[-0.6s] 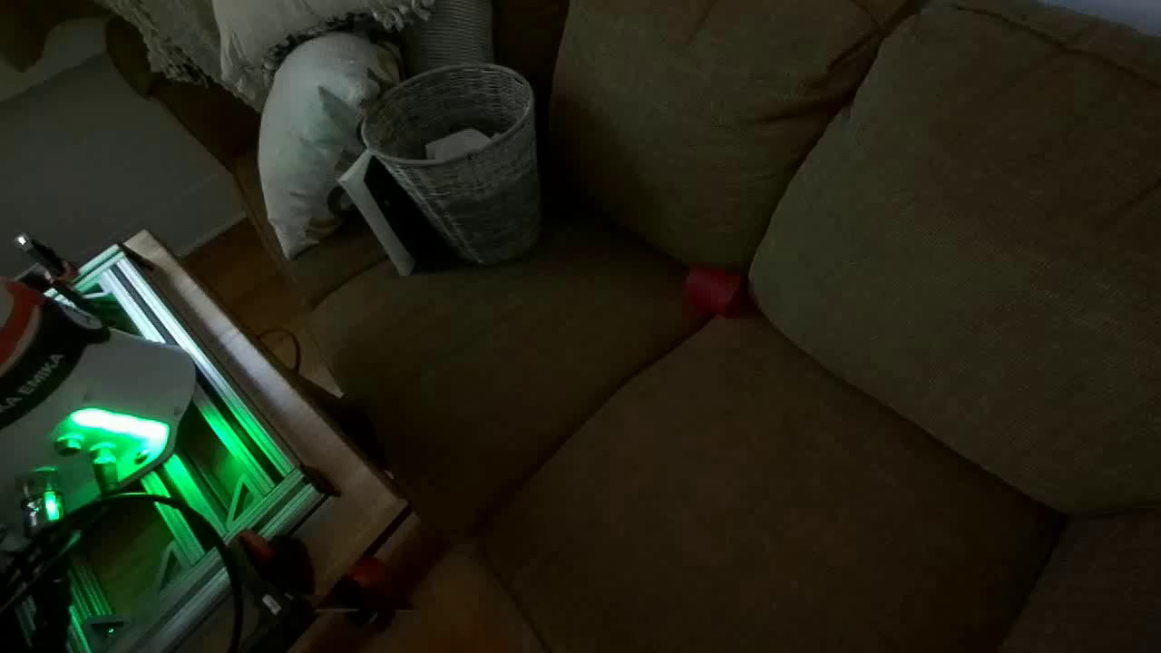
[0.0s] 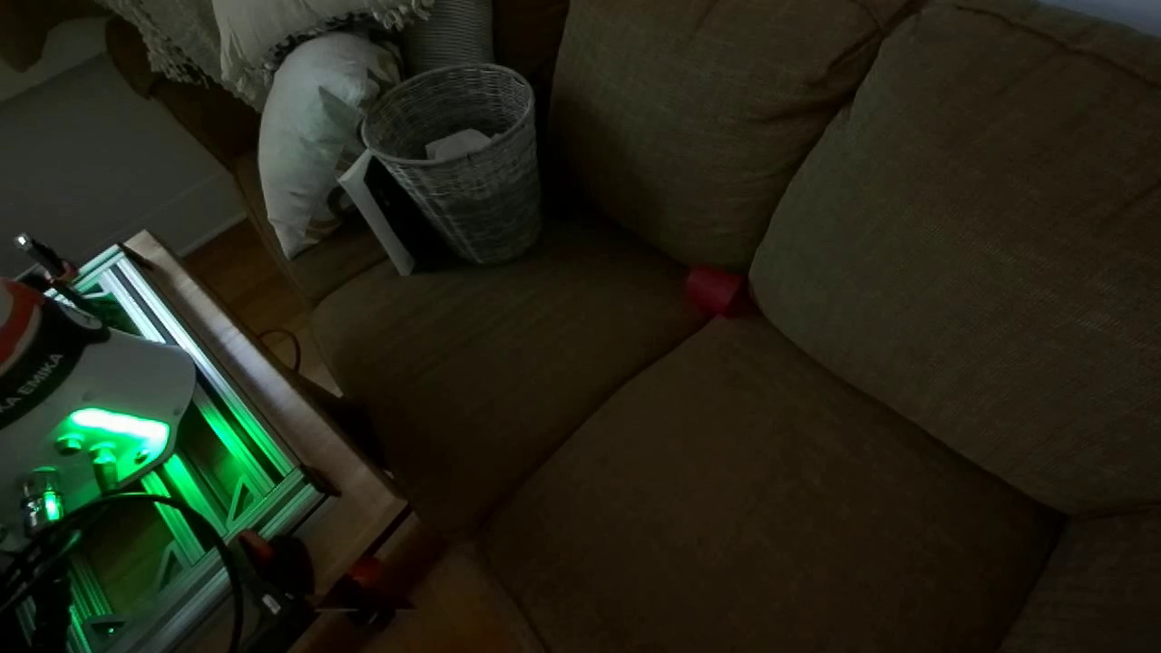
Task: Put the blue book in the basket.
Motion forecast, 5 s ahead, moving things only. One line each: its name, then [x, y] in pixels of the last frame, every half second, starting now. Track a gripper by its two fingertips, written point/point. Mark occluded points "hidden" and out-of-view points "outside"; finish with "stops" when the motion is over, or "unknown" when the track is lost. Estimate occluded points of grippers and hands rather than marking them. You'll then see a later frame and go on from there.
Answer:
gripper: outside [260, 61]/[225, 51] [302, 166]/[266, 156] [310, 172]/[275, 161] [321, 194]/[286, 180] [333, 192]/[297, 176] [350, 171]/[309, 163] [366, 179]/[323, 180] [384, 191]/[342, 194] [376, 190]/[343, 193] [374, 191]/[366, 191]

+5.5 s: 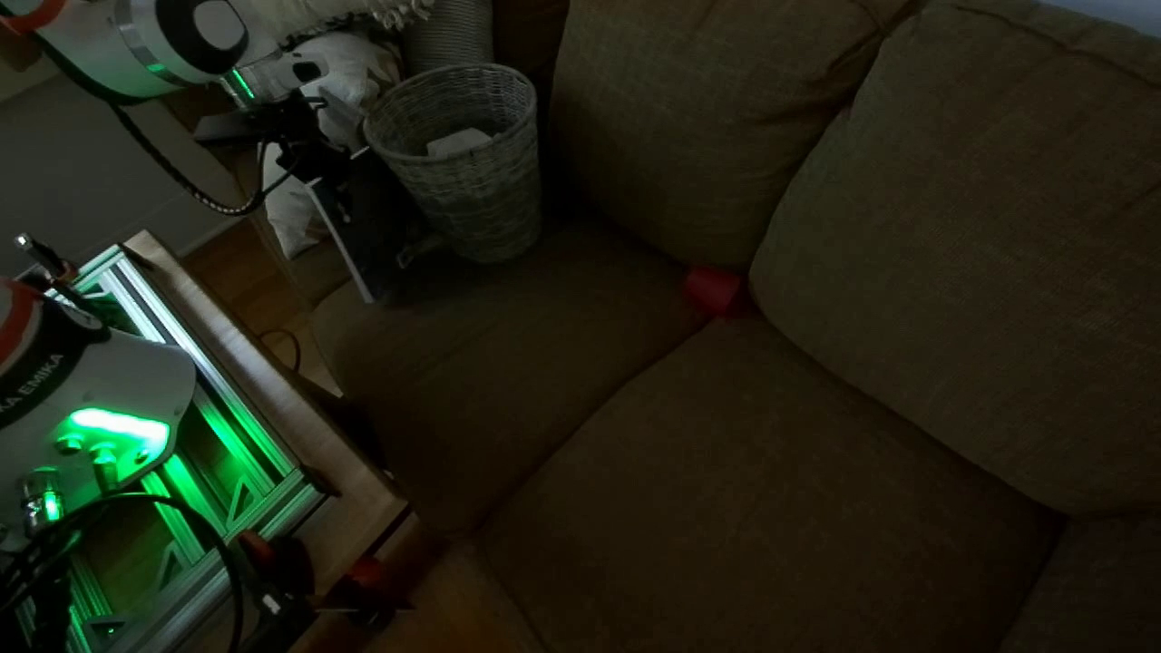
blue book: [366, 219] [328, 157] [265, 38] [309, 23] [352, 8] [373, 34] [391, 45] [417, 37] [440, 64] [462, 106] [475, 132]
gripper: [347, 205]/[343, 205] [302, 137]/[297, 138] [241, 12]/[236, 12] outside outside outside [369, 6]/[365, 4] outside [416, 35]/[412, 33] [443, 106]/[439, 103] [478, 89]/[463, 72]

